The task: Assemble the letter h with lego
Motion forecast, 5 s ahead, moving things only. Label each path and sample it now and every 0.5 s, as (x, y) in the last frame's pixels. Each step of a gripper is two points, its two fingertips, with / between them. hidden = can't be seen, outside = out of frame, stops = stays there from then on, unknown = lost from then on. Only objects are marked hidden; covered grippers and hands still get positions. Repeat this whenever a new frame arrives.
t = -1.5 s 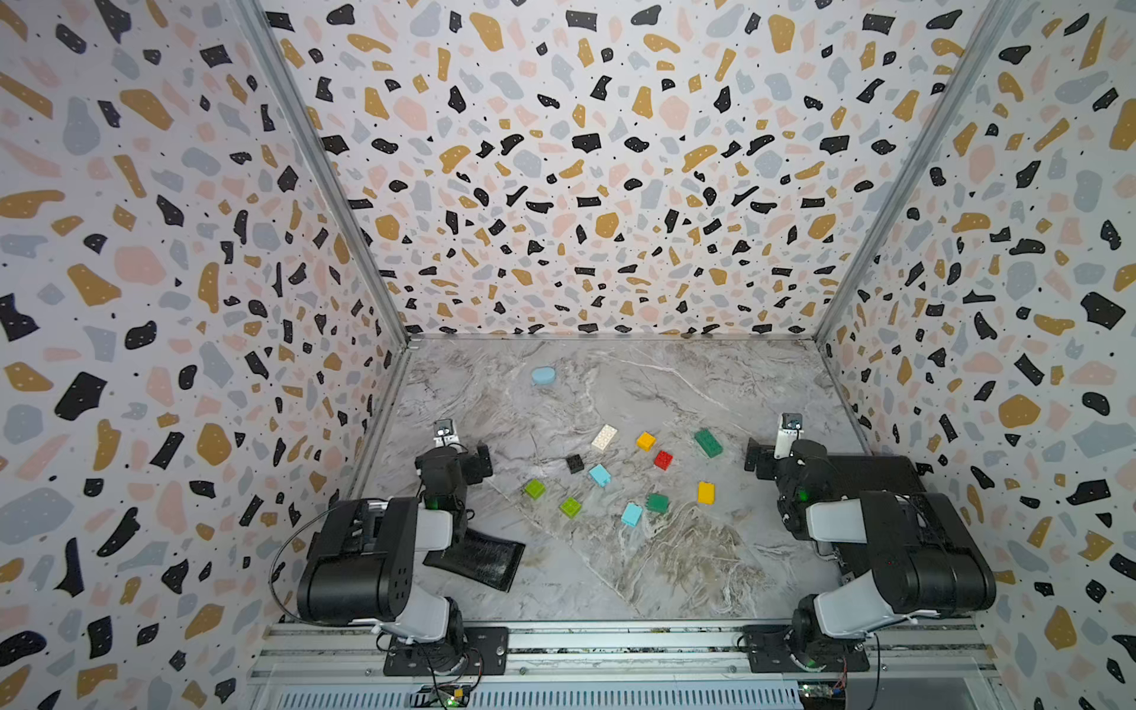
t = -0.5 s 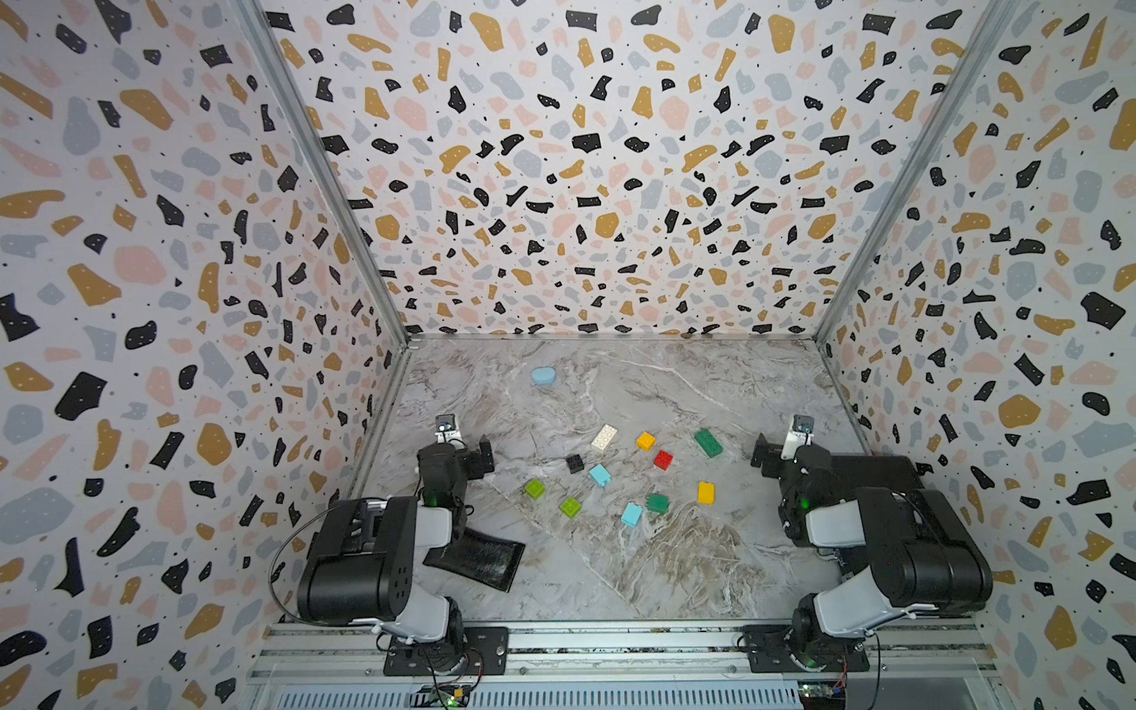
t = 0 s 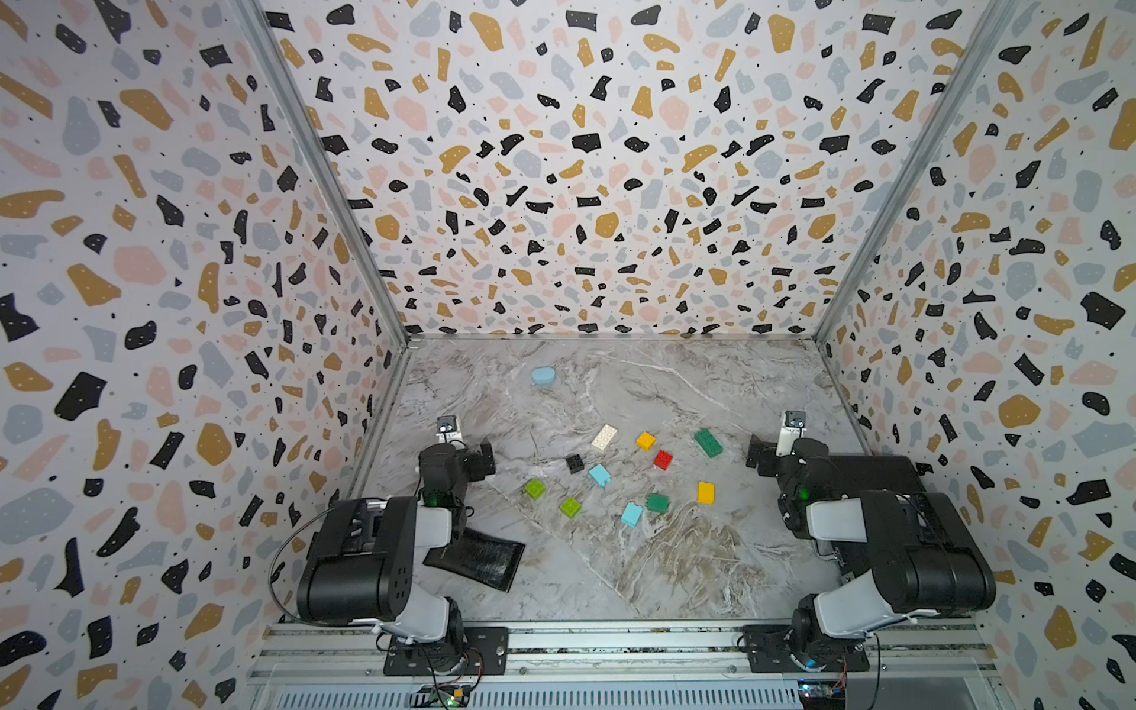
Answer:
left gripper: (447, 444)/(488, 442) (437, 430)/(472, 420) (426, 417)/(456, 398) (519, 467)/(536, 438) (546, 487)/(567, 461) (556, 499)/(586, 481) (548, 524)/(588, 497) (556, 520)/(586, 501) (560, 513)/(587, 505) (562, 514)/(588, 512) (604, 464)/(629, 460)
right gripper: (751, 437)/(788, 442) (744, 419)/(768, 437) (737, 401)/(747, 431) (652, 431)/(659, 461) (635, 455)/(646, 484) (634, 477)/(651, 506) (635, 476)/(651, 504) (635, 476)/(651, 504) (641, 471)/(654, 500) (651, 466)/(662, 496) (686, 459)/(689, 490)

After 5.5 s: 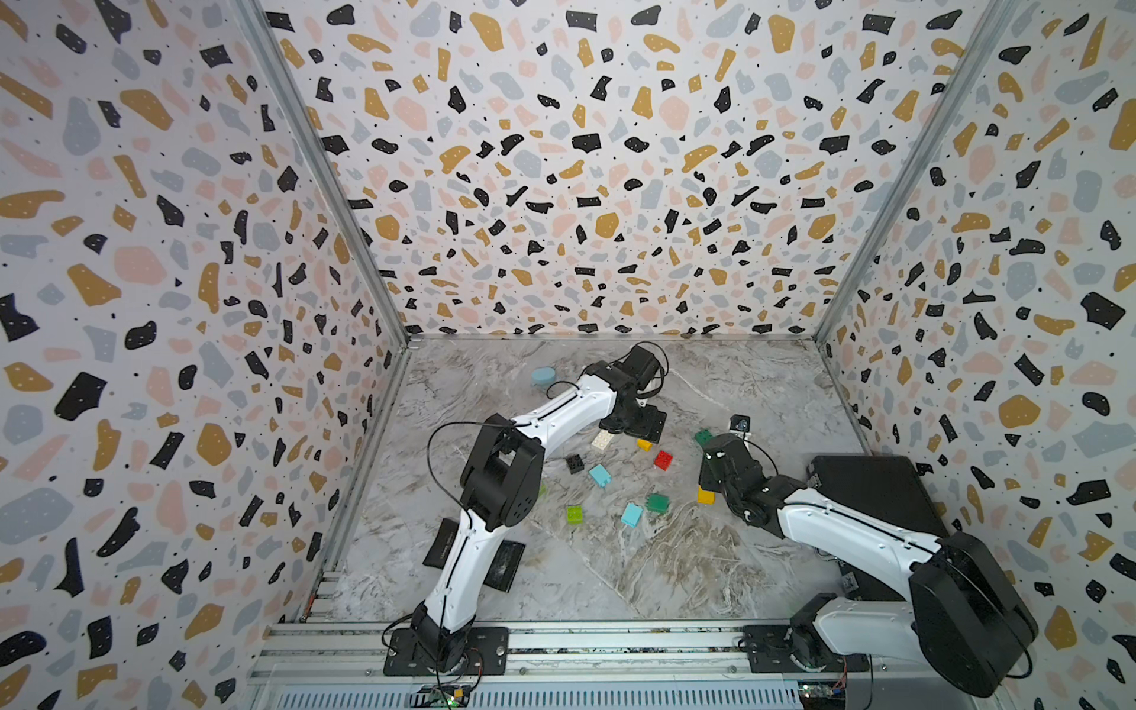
yellow square lego brick: (644, 440) (644, 440) (644, 440) (638, 441) (627, 444) hidden hidden hidden (600, 513) stops
left gripper: (634, 438)/(659, 442) (634, 438)/(659, 444) (634, 440)/(657, 444) (629, 442)/(649, 446) (600, 467)/(622, 467) (563, 522)/(585, 517) (580, 524)/(603, 520) (587, 521)/(614, 518) (576, 515)/(609, 514) (561, 518)/(592, 519) (561, 520)/(587, 522)
right gripper: (703, 460)/(703, 488) (701, 460)/(701, 488) (699, 460)/(699, 488) (698, 460)/(698, 488) (692, 460)/(693, 489) (674, 462)/(678, 492) (669, 463)/(673, 492) stops

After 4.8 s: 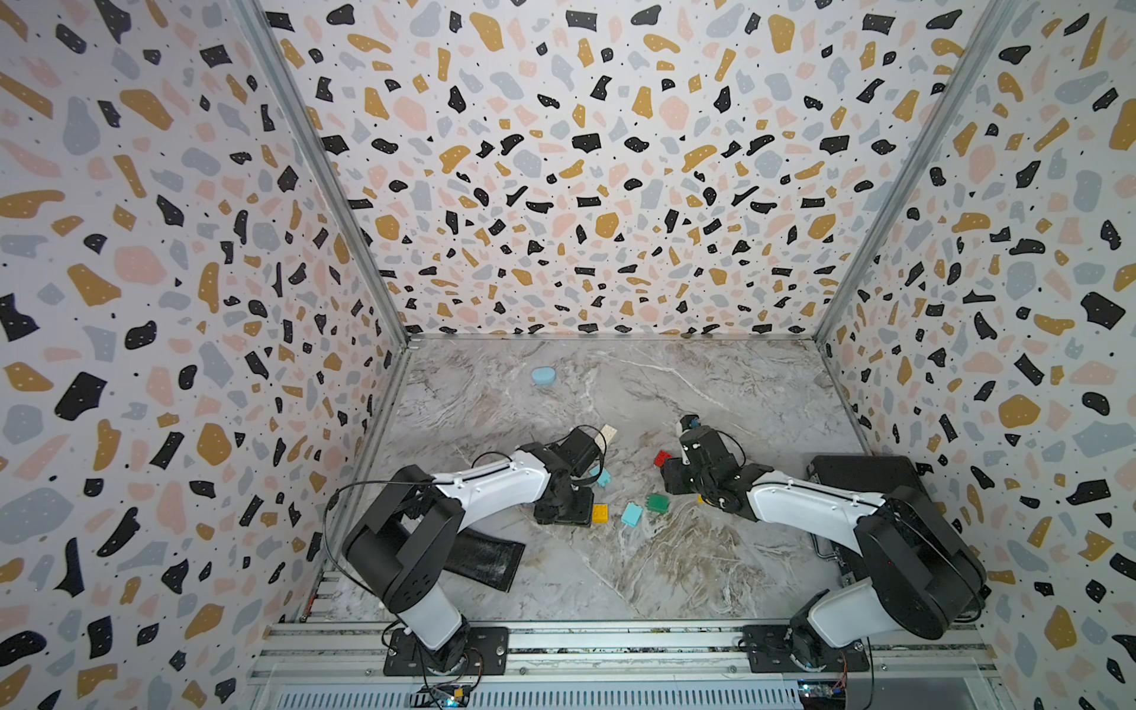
lime green lego brick: (575, 515) (574, 513) hidden (598, 511) stops
left gripper: (561, 522)/(588, 524) (562, 518)/(586, 518) (568, 510)/(590, 510) (586, 508)/(609, 509) (589, 509)/(612, 509) (589, 508)/(612, 508) (589, 509)/(612, 509) (589, 510)/(612, 510) (590, 510)/(613, 510) (590, 506)/(613, 505) (592, 502)/(615, 501)

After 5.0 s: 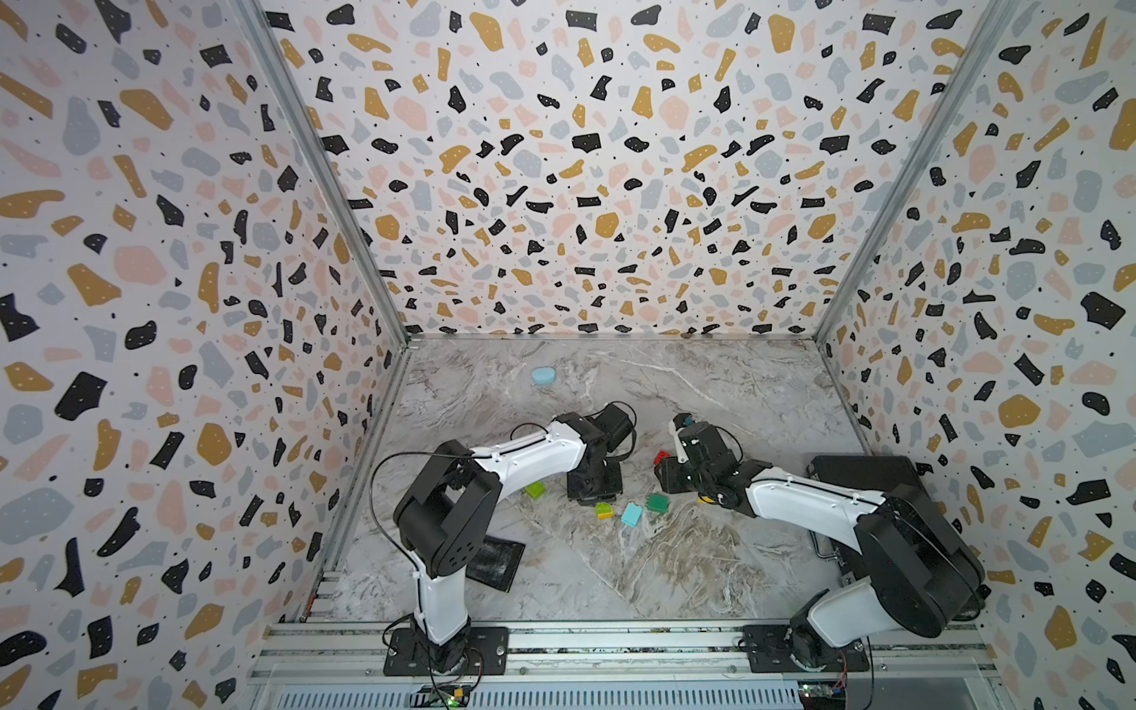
lime green lego brick: (603, 508) (602, 508) (575, 486) (564, 495) (554, 504) (564, 508) (574, 511) stops
yellow square lego brick: (602, 511) (602, 511) (602, 511) (602, 511) (602, 511) (590, 514) (578, 516) stops
left gripper: (593, 502)/(616, 501) (591, 502)/(614, 501) (563, 488)/(586, 481) (552, 498)/(576, 491) (541, 508)/(566, 501) (553, 509)/(577, 503) (564, 509)/(587, 506) stops
right gripper: (657, 465)/(666, 492) (653, 469)/(660, 495) (623, 485)/(635, 501) (618, 493)/(626, 507) (612, 501)/(616, 513) (600, 505)/(603, 516) (588, 509)/(590, 520) (589, 509)/(589, 520) (588, 509)/(589, 520) (597, 503)/(603, 518) (608, 496)/(617, 516)

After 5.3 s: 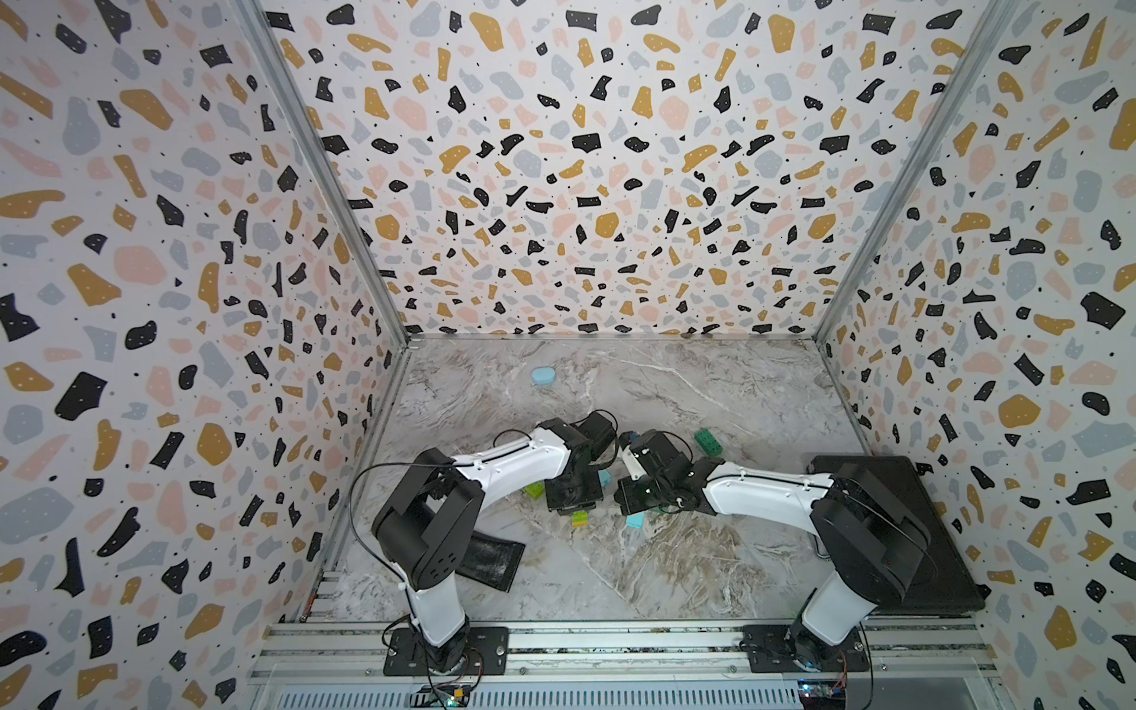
light blue lego brick: (635, 518) (635, 518) (635, 518) (635, 519) (636, 522) (637, 529) hidden hidden hidden (608, 524) (604, 524)
left gripper: (568, 511)/(591, 508) (566, 511)/(589, 511) (566, 513)/(589, 513) (566, 520)/(578, 502) (566, 528)/(566, 492) (566, 529)/(566, 491) (564, 527)/(564, 490) (563, 527)/(564, 490) (568, 529)/(570, 492) (592, 535)/(594, 502) (599, 536)/(601, 511)
right gripper: (616, 492)/(625, 515) (627, 485)/(637, 511) (632, 477)/(644, 506) (633, 486)/(640, 512) (632, 499)/(638, 519) (622, 521)/(649, 523) (620, 540)/(648, 537) (624, 548)/(648, 542) (623, 548)/(641, 538) (605, 536)/(617, 521) (602, 537)/(614, 520)

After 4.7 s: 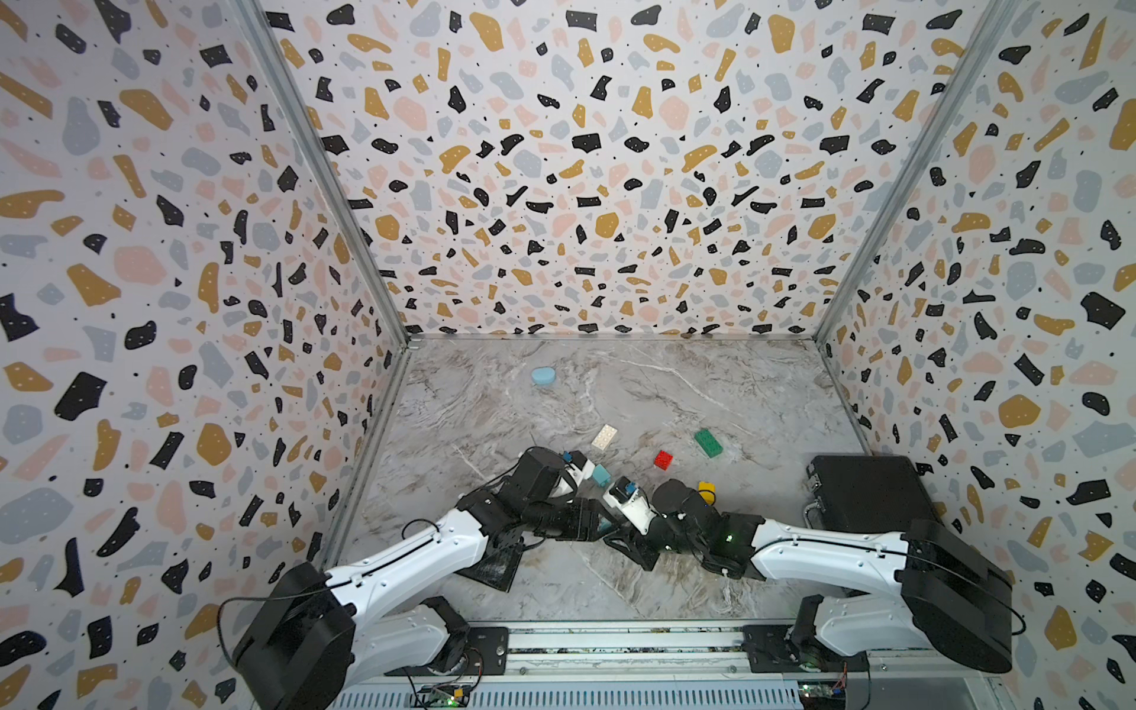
left gripper: (600, 538)/(602, 506) (599, 535)/(601, 513) (590, 530)/(593, 512) (610, 527)/(613, 509) (625, 531)/(626, 513) (624, 536)/(626, 518) (622, 539)/(624, 521) (620, 541)/(622, 523) stops
right gripper: (602, 536)/(614, 520) (602, 537)/(614, 520) (602, 533)/(627, 547) (642, 498)/(660, 530) (661, 485)/(673, 518) stops

